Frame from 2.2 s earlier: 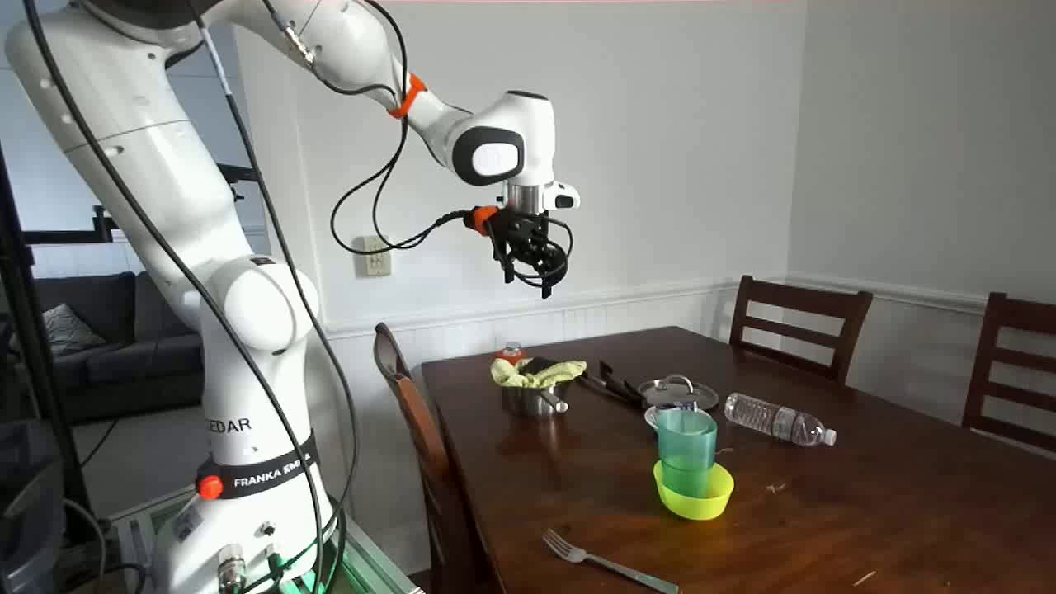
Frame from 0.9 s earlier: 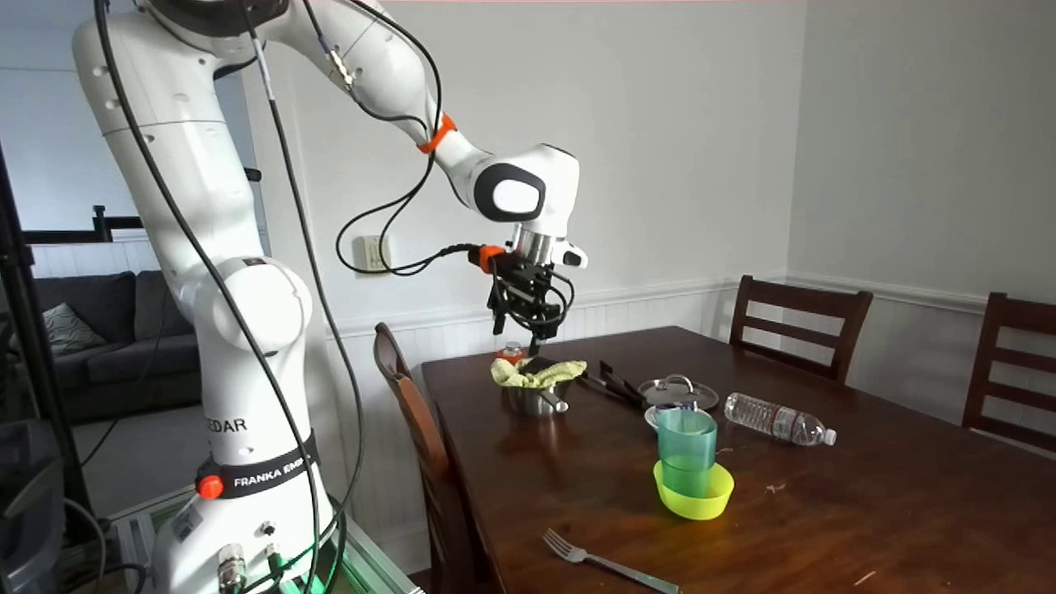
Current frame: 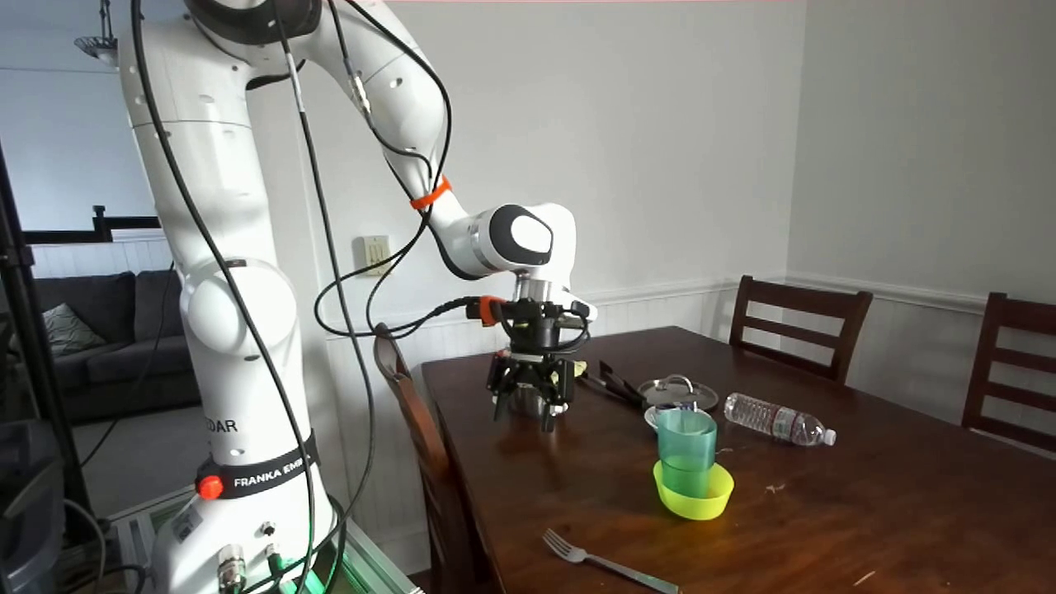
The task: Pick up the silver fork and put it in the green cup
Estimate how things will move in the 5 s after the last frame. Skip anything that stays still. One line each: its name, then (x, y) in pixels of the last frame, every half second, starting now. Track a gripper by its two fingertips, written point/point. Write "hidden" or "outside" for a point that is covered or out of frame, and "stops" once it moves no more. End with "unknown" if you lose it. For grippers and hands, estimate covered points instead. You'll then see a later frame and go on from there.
gripper: (548, 430)/(504, 422) (549, 435)/(505, 426) (553, 440)/(506, 437) (565, 458)/(518, 454) (571, 487)/(521, 484) (562, 509)/(512, 504) (569, 507)/(518, 506) (575, 520)/(526, 521) (582, 533)/(535, 534) (579, 547)/(551, 548) (581, 547)/(572, 548)

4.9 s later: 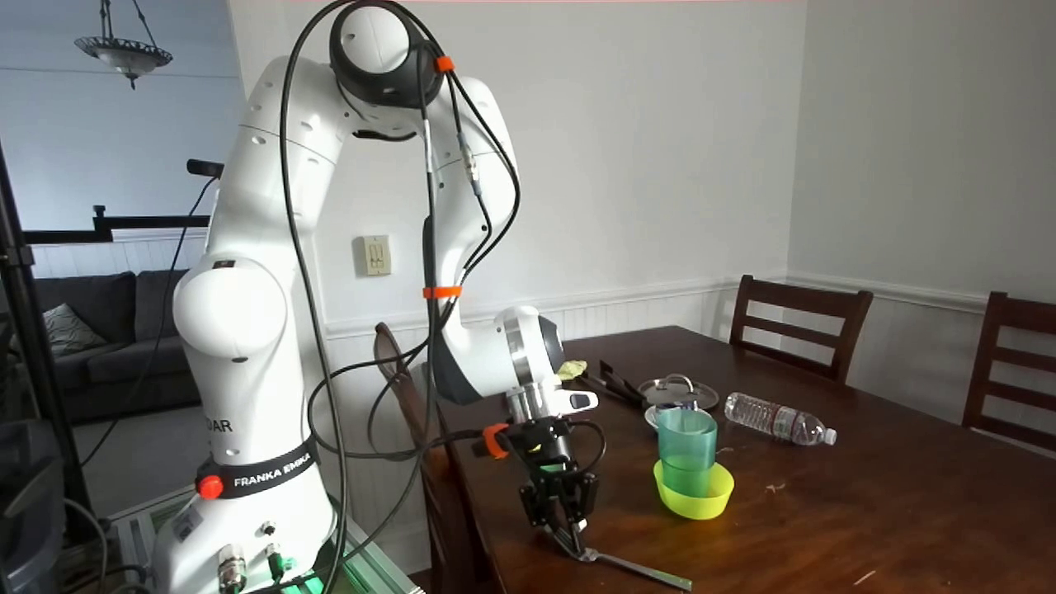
silver fork: (617, 561) (628, 563) (641, 564) (649, 555) (656, 541) (665, 523) (675, 480) (679, 455) (685, 432) (690, 405) (677, 388)
gripper: (580, 548)/(569, 548) (588, 548)/(579, 549) (600, 546)/(594, 547) (611, 528)/(606, 529) (620, 511)/(616, 512) (624, 496)/(620, 497) (635, 451)/(631, 453) (639, 422)/(635, 423) (641, 418)/(637, 420) (651, 380)/(647, 382) (640, 364)/(636, 365)

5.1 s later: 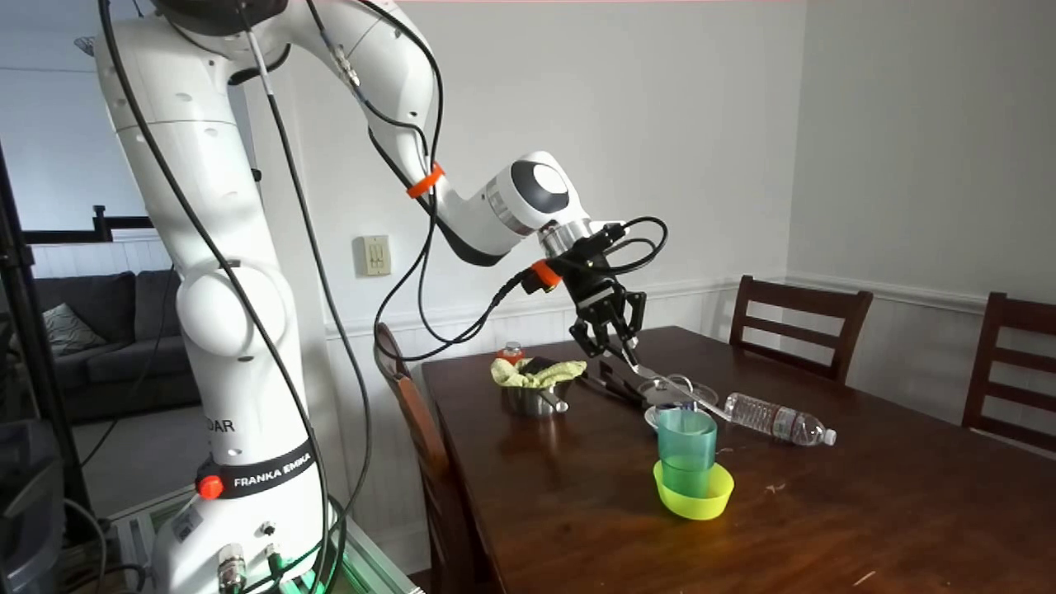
silver fork: (675, 386) (659, 381) (653, 390) (653, 403) (670, 416) (675, 428) (675, 441) (675, 452) (675, 455) (681, 458) (693, 457)
gripper: (637, 363)/(634, 365) (628, 359)/(624, 360) (621, 363)/(617, 364) (626, 378)/(622, 379) (644, 386)/(640, 386) (656, 399)/(651, 399) (645, 403)/(641, 402) (647, 412)/(643, 411) (645, 413)/(641, 413) (654, 421)/(650, 420) (674, 425)/(670, 423)

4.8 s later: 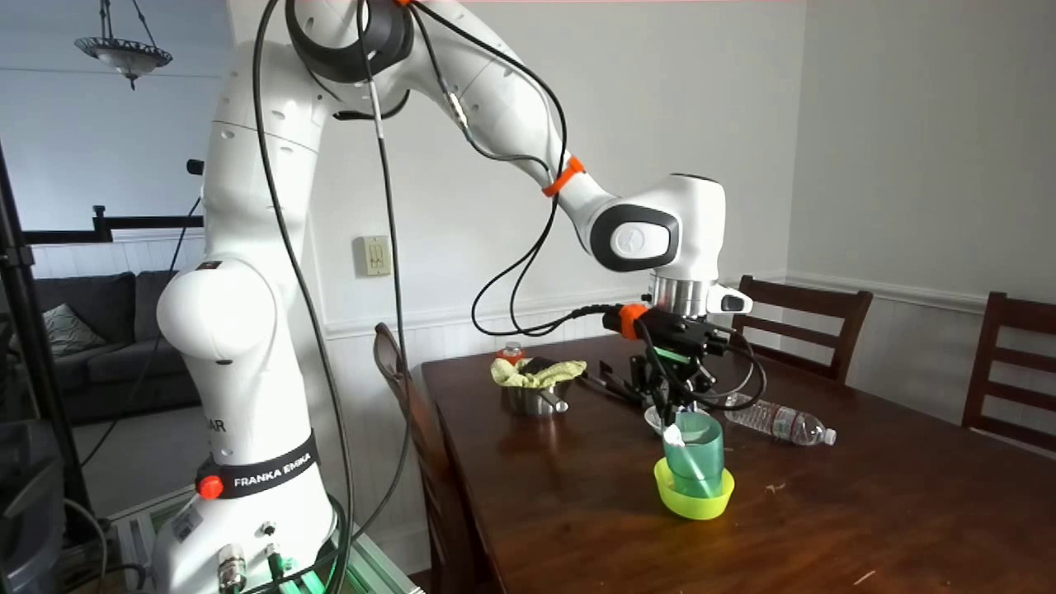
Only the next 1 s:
gripper: (669, 424)/(665, 423) (686, 427)/(669, 419) (702, 423)/(658, 405)

